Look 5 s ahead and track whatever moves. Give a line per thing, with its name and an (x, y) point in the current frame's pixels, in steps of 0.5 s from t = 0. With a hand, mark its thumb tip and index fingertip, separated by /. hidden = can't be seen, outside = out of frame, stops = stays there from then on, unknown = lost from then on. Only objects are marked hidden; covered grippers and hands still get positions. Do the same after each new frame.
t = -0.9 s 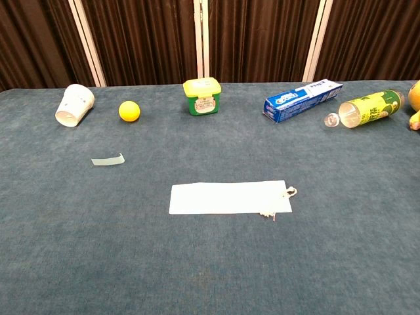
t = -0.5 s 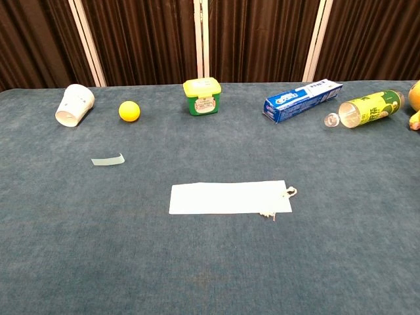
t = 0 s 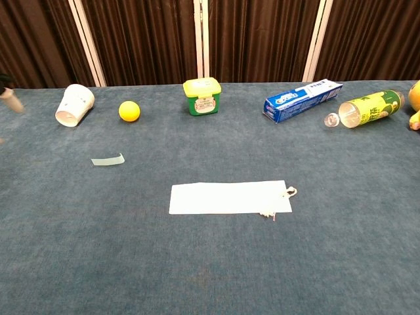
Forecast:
pale blue sticky note strip: (108, 161) (108, 161) (108, 161) (108, 162) (128, 156) (181, 158) (219, 180) (220, 192) stops
left robot hand: (2, 140)/(22, 110) (68, 149)/(79, 136) (87, 162)/(92, 153) (96, 165)/(98, 161) (116, 157)/(118, 155) (167, 157)/(170, 154) (204, 177)/(207, 175) (192, 177)/(223, 116) (70, 117)/(94, 43) outside outside
right robot hand: outside outside outside outside outside outside outside outside outside (348, 171)/(297, 148) (282, 175)/(243, 167)

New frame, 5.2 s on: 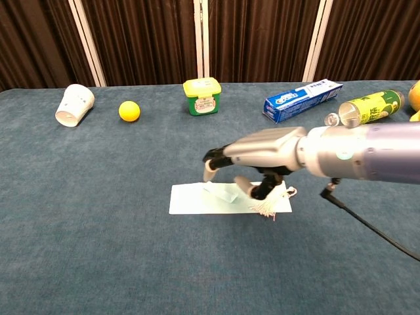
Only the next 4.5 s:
pale blue sticky note strip: (220, 192) (220, 192) (221, 192) (221, 192) (230, 191) (240, 190) (238, 189) (237, 189) (240, 190) (236, 192)
right robot hand: (237, 179)/(207, 180) (229, 187)/(205, 193) (248, 187)/(225, 194) (250, 190)/(228, 198) (261, 192)/(238, 200) (268, 191)/(244, 198) (265, 187)/(241, 193) (263, 191)/(240, 198) (267, 193)/(245, 200) (258, 173)/(228, 175)

